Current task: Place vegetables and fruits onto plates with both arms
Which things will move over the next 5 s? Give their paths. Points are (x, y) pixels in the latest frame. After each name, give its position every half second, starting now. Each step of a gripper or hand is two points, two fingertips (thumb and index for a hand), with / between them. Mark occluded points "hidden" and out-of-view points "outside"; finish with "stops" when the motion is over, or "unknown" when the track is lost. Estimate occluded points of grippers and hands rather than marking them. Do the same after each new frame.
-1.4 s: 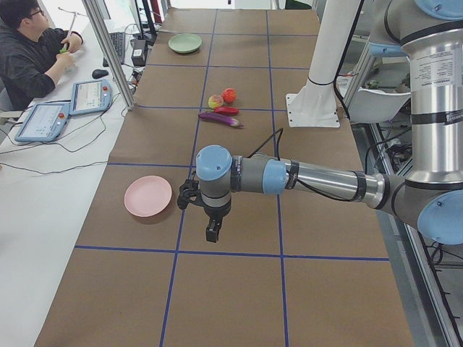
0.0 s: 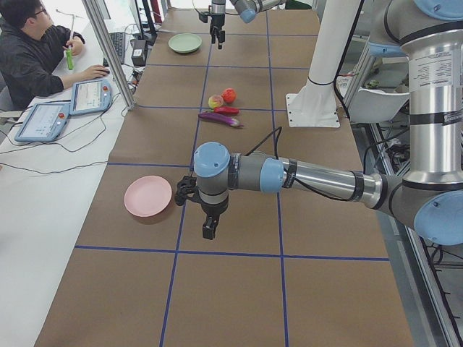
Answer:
red pomegranate: (229, 95) (229, 95) (229, 95) (227, 90) (214, 71) (199, 52) (190, 43) (190, 43) (188, 44) (185, 44) (182, 45)
hand on the left: (101, 68)/(109, 70) (100, 68)/(109, 70) (100, 68)/(109, 71) (99, 68)/(108, 70) (93, 66)/(102, 66) (70, 64)/(77, 65) (47, 63)/(52, 66) (44, 62)/(50, 66) (42, 62)/(47, 66) (39, 63)/(44, 68) (36, 64)/(41, 70)
hand on the right: (67, 43)/(68, 49) (67, 43)/(68, 49) (67, 43)/(67, 50) (66, 43)/(67, 50) (66, 44)/(68, 49) (56, 45)/(59, 51) (44, 49)/(49, 55) (42, 55)/(47, 59) (40, 58)/(45, 63) (37, 60)/(43, 65) (35, 61)/(41, 66)
robot's right gripper: (221, 52)/(215, 47) (225, 86)/(221, 78) (231, 101)/(226, 91) (233, 102)/(229, 93) (224, 84)/(219, 77) (204, 55)/(198, 50) (192, 44)/(188, 39) (191, 41)/(189, 34) (187, 42)/(185, 36) (194, 69)/(191, 63) (206, 96)/(204, 86)

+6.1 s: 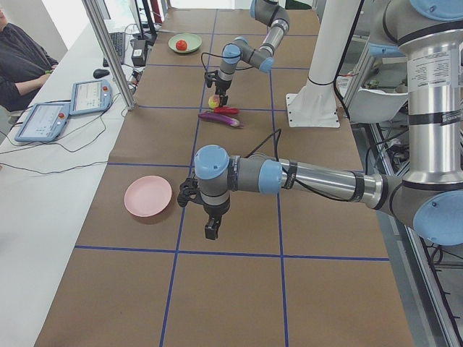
yellow-pink peach: (216, 102) (209, 94) (197, 63) (185, 30) (186, 31) (189, 36) (191, 41) stops
robot's left gripper: (214, 236)/(223, 212) (214, 236)/(223, 212) (215, 236)/(223, 212) (215, 237)/(223, 213) (215, 237)/(224, 213) (215, 236)/(223, 212) (214, 236)/(223, 212) (213, 235)/(222, 211) (182, 202)/(196, 183) (184, 157)/(192, 140) (204, 129)/(210, 115)
robot's right gripper: (221, 109)/(217, 97) (215, 100)/(212, 91) (200, 69)/(198, 62) (190, 33)/(188, 27) (188, 32)/(188, 27) (189, 42)/(189, 36) (195, 30)/(195, 23) (214, 9)/(214, 3) (230, 8)/(229, 2) stops

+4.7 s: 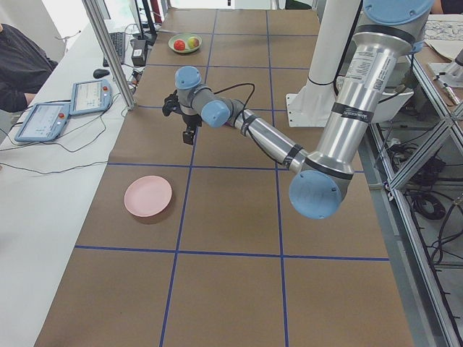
purple eggplant: hidden (220, 119) (220, 119) (220, 119) (220, 119) (209, 120) (196, 121) (182, 124) (163, 153) (143, 183) (136, 196)
robot's left gripper: (191, 145)/(199, 128) (211, 127)/(215, 114) (225, 126)/(230, 114) (227, 125)/(232, 114) (228, 125)/(231, 119) (229, 127)/(231, 122) (223, 123)/(225, 119) (193, 130)/(195, 126) (158, 171)/(162, 166) (146, 196)/(152, 190) (142, 191)/(156, 178)

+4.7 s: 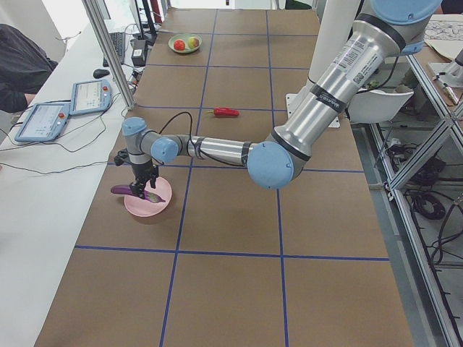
red chili pepper: (226, 111) (226, 111) hidden hidden (223, 112) (211, 117) (198, 122) (185, 140) (172, 162) (158, 185) hidden
robot's left gripper: (144, 198)/(153, 189) (145, 179)/(158, 166) (179, 137)/(184, 123) (210, 117)/(212, 105) (222, 114)/(223, 106) (218, 113)/(218, 110) (198, 119)/(200, 115) (167, 152)/(170, 148) (148, 181)/(152, 175) (142, 188)/(153, 174) (148, 194)/(159, 176)

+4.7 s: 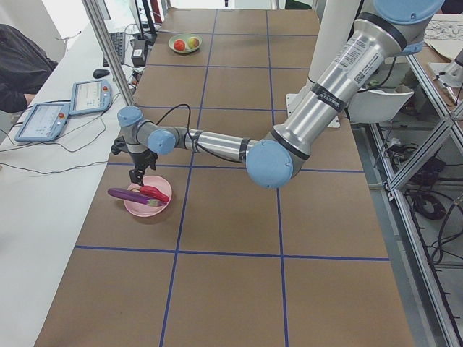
robot's left gripper: (142, 186)/(154, 171) (151, 201)/(163, 182) (172, 227)/(180, 204) (194, 247)/(199, 221) (208, 258)/(213, 231) (209, 259)/(215, 232) (213, 262)/(218, 234) (215, 263)/(220, 236) stops

